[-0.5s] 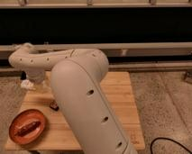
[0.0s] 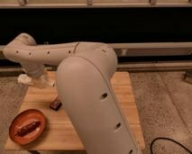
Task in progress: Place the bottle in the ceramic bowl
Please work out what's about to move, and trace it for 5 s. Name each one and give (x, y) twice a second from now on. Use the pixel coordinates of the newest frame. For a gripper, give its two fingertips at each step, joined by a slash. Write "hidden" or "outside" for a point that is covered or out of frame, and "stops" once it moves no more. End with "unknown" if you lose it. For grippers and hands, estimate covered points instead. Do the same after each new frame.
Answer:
clear plastic bottle: (35, 81) (31, 87) (27, 93) (24, 99) (23, 101) (22, 105) (25, 106) (26, 107) (27, 109) (28, 111) (28, 112)
robot's right gripper: (42, 83)/(43, 82) (36, 91)/(37, 90) (34, 95)/(35, 93) (31, 100)/(32, 98) (32, 100)/(32, 99) (29, 104)/(30, 103) (31, 110)/(35, 99) (30, 112)/(35, 101) (31, 114)/(36, 101) (33, 111)/(35, 107) (33, 117)/(38, 105)

